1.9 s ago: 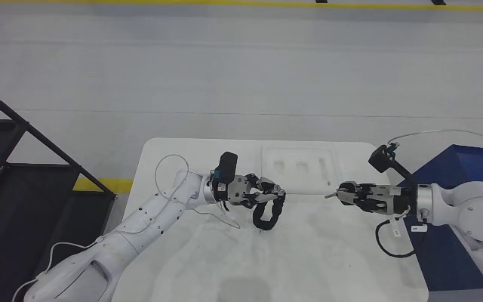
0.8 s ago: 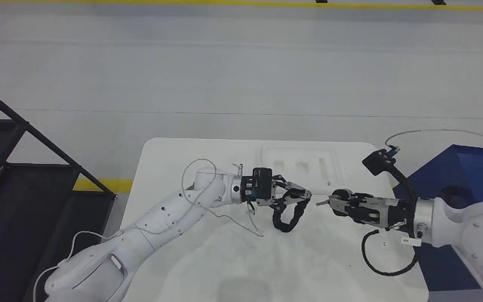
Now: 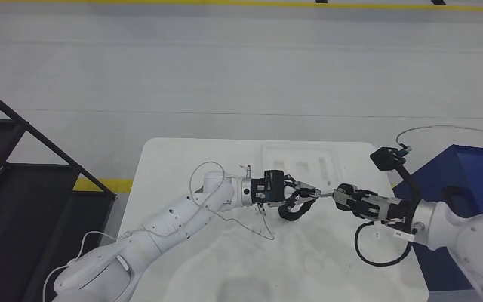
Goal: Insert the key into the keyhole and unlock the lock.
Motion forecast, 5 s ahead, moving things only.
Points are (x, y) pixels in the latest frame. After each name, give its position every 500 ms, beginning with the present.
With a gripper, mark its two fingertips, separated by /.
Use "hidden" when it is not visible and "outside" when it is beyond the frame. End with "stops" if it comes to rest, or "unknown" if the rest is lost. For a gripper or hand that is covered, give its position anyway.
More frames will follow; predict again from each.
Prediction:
robot's right gripper: (331, 194)/(331, 194) (332, 194)/(333, 194) (330, 193)/(330, 193) (329, 191)/(330, 191) (330, 189)/(331, 189) (328, 189)/(329, 189) (327, 190)/(328, 190) (325, 192)/(326, 192) (322, 195)/(326, 194) (321, 217)/(356, 187) (327, 225)/(358, 191)

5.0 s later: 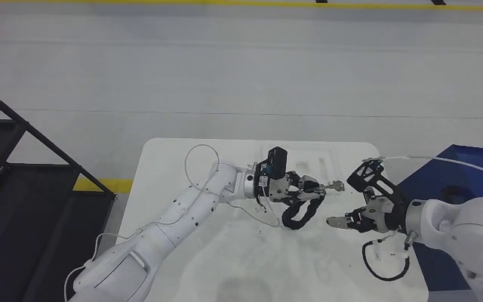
black chain lock: (303, 207) (300, 211) (300, 211) (301, 211) (301, 211) (299, 212) (297, 214) (296, 214) stops
robot's left gripper: (321, 189)/(321, 191) (319, 192)/(319, 194) (322, 193)/(322, 195) (325, 193)/(325, 195) (326, 193)/(326, 194) (321, 194)/(321, 196) (317, 198)/(317, 199) stops
robot's right gripper: (327, 225)/(358, 191) (325, 224)/(355, 177) (317, 230)/(341, 178) (312, 234)/(334, 181) (314, 234)/(336, 181) (325, 223)/(337, 168) (326, 201)/(329, 184) (326, 203)/(329, 183) (322, 198)/(323, 189) (315, 205)/(315, 203) (314, 206)/(314, 204)

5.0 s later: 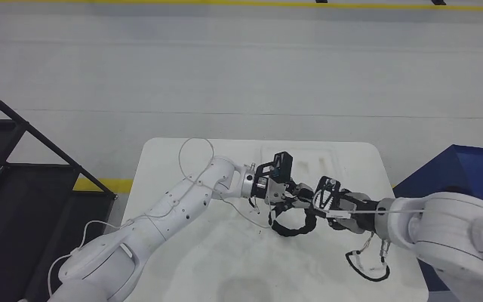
black chain lock: (293, 214) (292, 214) (293, 214) (294, 214) (295, 214) (295, 214) (296, 213) (298, 211) stops
robot's right gripper: (314, 206)/(314, 204) (315, 217)/(332, 177) (319, 224)/(331, 181) (321, 202)/(322, 199) (319, 203)/(319, 202) (317, 202)/(318, 202) (314, 201)/(314, 201) (315, 196)/(334, 181) (321, 220)/(345, 190) (305, 225)/(322, 196) (312, 209)/(313, 208)

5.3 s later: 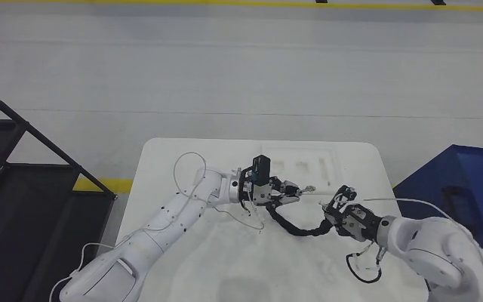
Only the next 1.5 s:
black chain lock: (297, 214) (294, 222) (292, 229) (290, 234)
silver key: (307, 190) (303, 207) (298, 225) (296, 236)
robot's left gripper: (301, 193)/(301, 195) (283, 220)/(283, 222) (284, 199)/(283, 233) (263, 144)/(264, 187)
robot's right gripper: (324, 214)/(325, 213) (313, 228)/(327, 207) (318, 221)/(342, 184) (313, 200)/(325, 158)

